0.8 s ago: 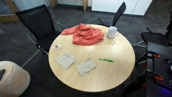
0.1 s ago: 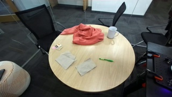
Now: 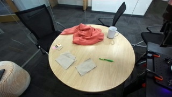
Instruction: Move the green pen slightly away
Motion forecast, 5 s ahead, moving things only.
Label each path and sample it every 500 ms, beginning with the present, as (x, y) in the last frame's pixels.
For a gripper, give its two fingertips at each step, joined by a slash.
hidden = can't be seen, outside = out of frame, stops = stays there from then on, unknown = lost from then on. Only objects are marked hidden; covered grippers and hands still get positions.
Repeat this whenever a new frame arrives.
green pen: (106, 60) (106, 60) (106, 60) (106, 60) (106, 60) (106, 60) (106, 60) (106, 60) (106, 60) (106, 59) (104, 57)
black robot gripper: (162, 47)/(159, 37) (144, 53)/(141, 45) (132, 57)/(131, 47) (130, 57)/(129, 47) (120, 58)/(119, 49) (112, 59)/(111, 52) (109, 61)/(108, 55) (106, 62)/(107, 56) (106, 61)/(106, 57) (105, 59)/(106, 58) (102, 58)/(103, 56)

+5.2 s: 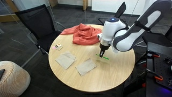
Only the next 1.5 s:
green pen: (103, 57) (97, 51) (92, 49) (91, 52)
black robot gripper: (101, 57)/(101, 56) (95, 50)/(96, 49) (91, 48)/(92, 48) (88, 50)/(89, 49)

